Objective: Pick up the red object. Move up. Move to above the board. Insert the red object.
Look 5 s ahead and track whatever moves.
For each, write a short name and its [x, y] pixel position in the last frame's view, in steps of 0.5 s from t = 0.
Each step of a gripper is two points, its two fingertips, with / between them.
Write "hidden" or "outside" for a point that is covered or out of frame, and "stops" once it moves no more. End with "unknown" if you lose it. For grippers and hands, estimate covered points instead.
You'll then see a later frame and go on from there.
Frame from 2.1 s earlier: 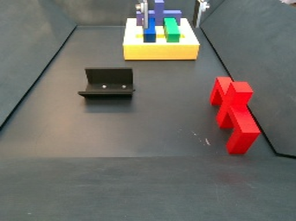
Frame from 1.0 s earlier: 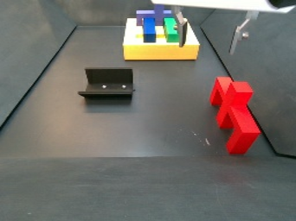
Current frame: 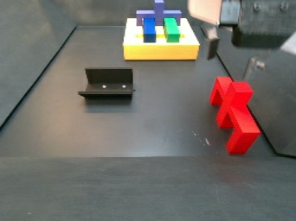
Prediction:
red three-legged block: [234, 112] [234, 112] [234, 112] [234, 112] [235, 112] [236, 113] [238, 112] [237, 111] [242, 105] [257, 68] [263, 19]
gripper: [209, 57]/[244, 75] [225, 68]/[254, 92] [226, 78]/[251, 103] [227, 82]/[247, 108] [229, 83]/[245, 109] [234, 90]/[241, 102] [237, 90]/[245, 102] [235, 89]/[243, 101] [233, 88]/[241, 99] [246, 59]/[256, 70] outside

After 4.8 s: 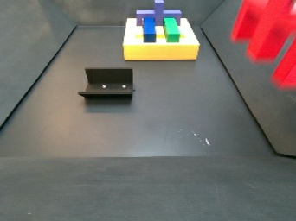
red three-legged block: [273, 28] [249, 6] hidden hidden hidden hidden [159, 0] [160, 3] [161, 7] [163, 10] [163, 11]
gripper: outside outside outside outside outside outside outside outside outside stops

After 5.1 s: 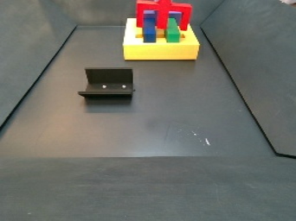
red three-legged block: [163, 11] [164, 16] [163, 18] [163, 19] stops
gripper: outside/[170, 1] [158, 6]/[170, 7] [158, 7]/[170, 8] [158, 9]/[170, 9] [157, 10]/[170, 10] stops

